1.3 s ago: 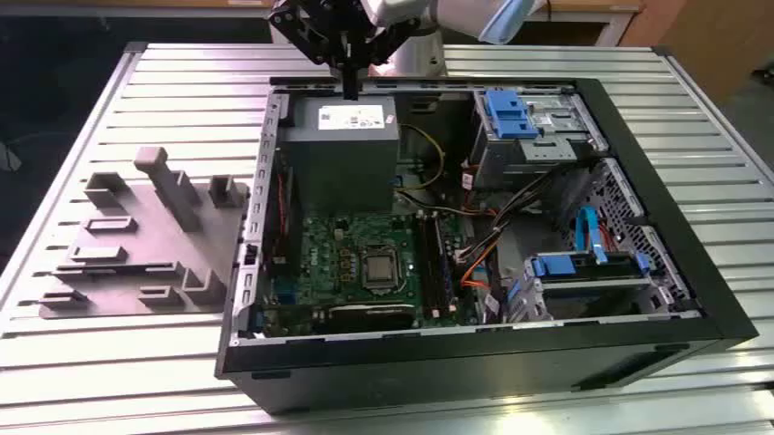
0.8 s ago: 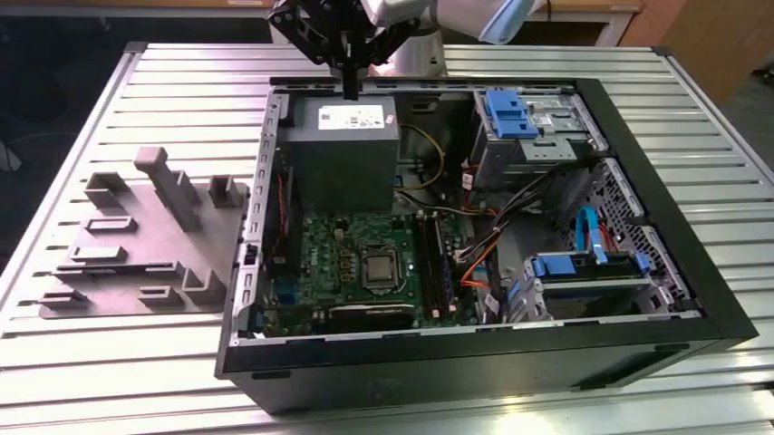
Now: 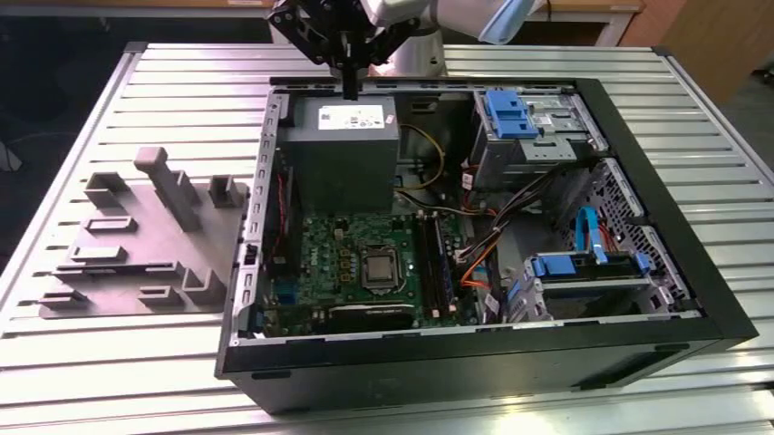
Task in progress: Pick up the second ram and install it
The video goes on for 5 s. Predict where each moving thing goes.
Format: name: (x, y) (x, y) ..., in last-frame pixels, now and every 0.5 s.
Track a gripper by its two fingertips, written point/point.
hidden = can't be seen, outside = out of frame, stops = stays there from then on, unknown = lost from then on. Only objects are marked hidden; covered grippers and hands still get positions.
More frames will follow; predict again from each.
gripper: (352, 98)/(352, 98) (346, 98)/(346, 98) (336, 98)/(336, 98) (325, 98)/(325, 98) (313, 98)/(313, 98) (300, 99)/(300, 99) (285, 99)/(285, 99) (270, 99)/(270, 99) (254, 100)/(254, 100) (239, 101)/(239, 101) (230, 105)/(229, 105)

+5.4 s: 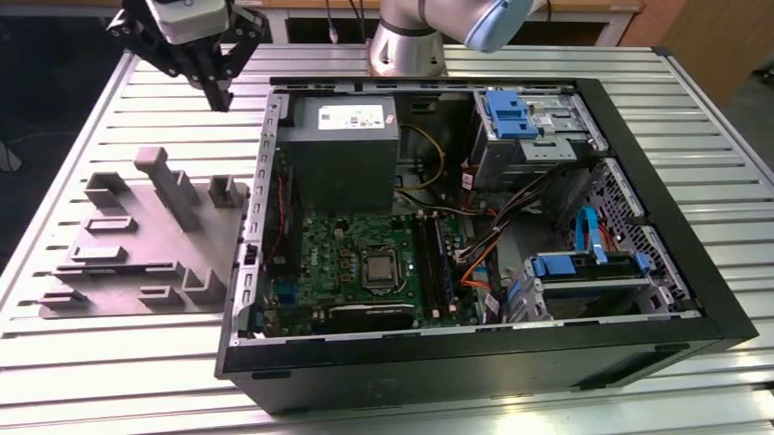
gripper: (225, 109)/(224, 109) (220, 114)/(220, 114) (214, 120)/(214, 120) (207, 126)/(206, 126) (199, 132)/(199, 132) (191, 139)/(191, 139) (182, 144)/(182, 144) (171, 149)/(171, 149) (160, 154)/(160, 154) (149, 159)/(149, 159) (140, 164)/(139, 164)

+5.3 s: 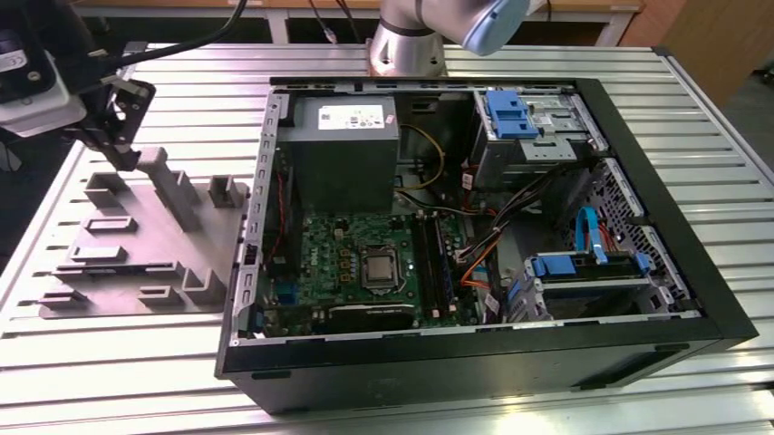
gripper: (133, 167)/(133, 167) (123, 171)/(123, 171) (116, 176)/(116, 176) (110, 181)/(110, 181) (105, 186)/(105, 186) (100, 191)/(100, 191) (98, 196)/(98, 196) (97, 202)/(96, 202) stops

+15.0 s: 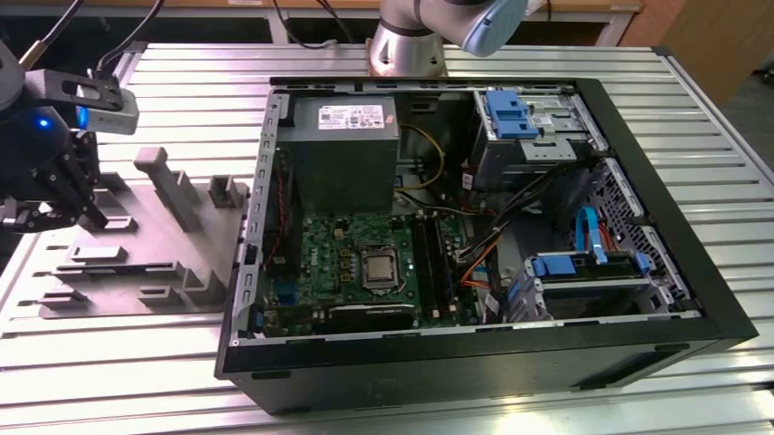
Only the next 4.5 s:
gripper: (98, 227)/(98, 227) (100, 229)/(100, 229) (102, 232)/(102, 232) (103, 236)/(103, 236) (104, 240)/(104, 240) (105, 244)/(105, 244) (108, 247)/(108, 247) (109, 250)/(109, 250) (110, 254)/(110, 255) (112, 257)/(112, 257)

